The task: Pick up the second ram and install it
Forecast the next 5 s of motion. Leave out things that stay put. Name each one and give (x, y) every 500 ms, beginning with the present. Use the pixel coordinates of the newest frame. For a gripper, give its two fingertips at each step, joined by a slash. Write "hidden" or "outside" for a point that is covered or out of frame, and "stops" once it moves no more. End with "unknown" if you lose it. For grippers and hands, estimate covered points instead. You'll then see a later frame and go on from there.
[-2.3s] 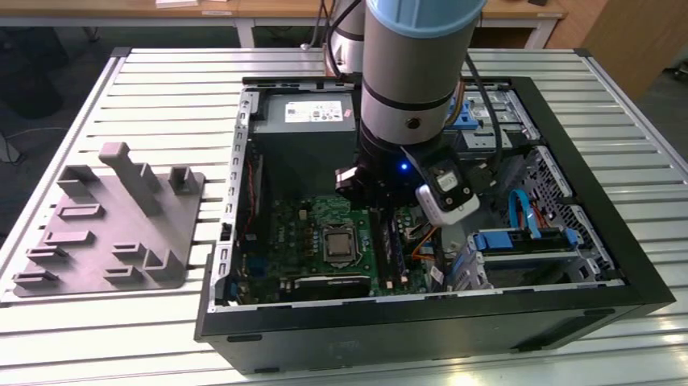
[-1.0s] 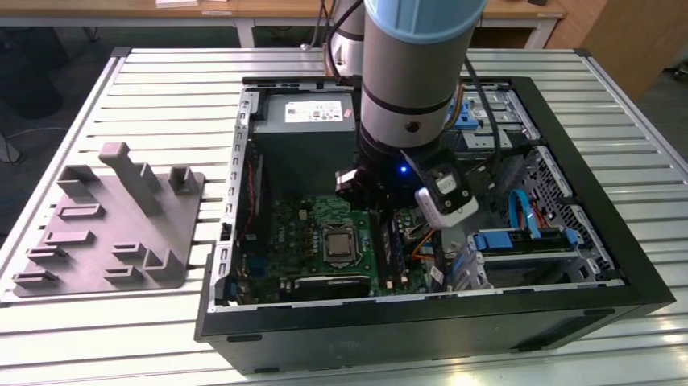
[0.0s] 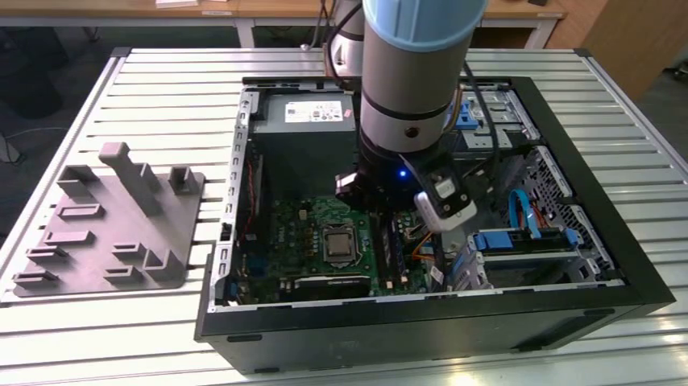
gripper: (391, 225)/(388, 225) (390, 228)/(388, 228) (390, 232)/(387, 232) (390, 236)/(387, 236) stops

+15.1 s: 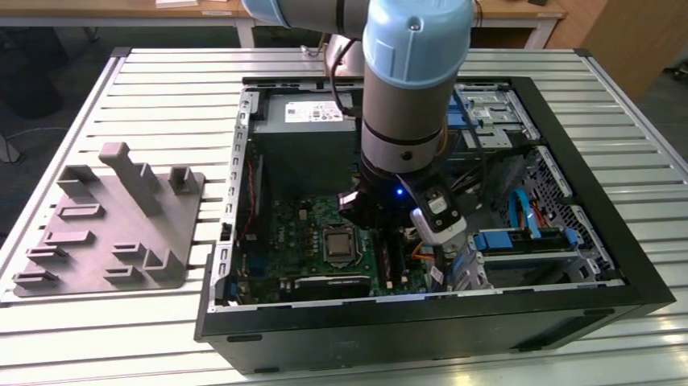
gripper: (391, 239)/(389, 239) (392, 240)/(389, 240) (392, 240)/(389, 240) (394, 240)/(387, 240) (395, 237)/(387, 237) (397, 229)/(389, 229) (394, 224)/(393, 224) stops

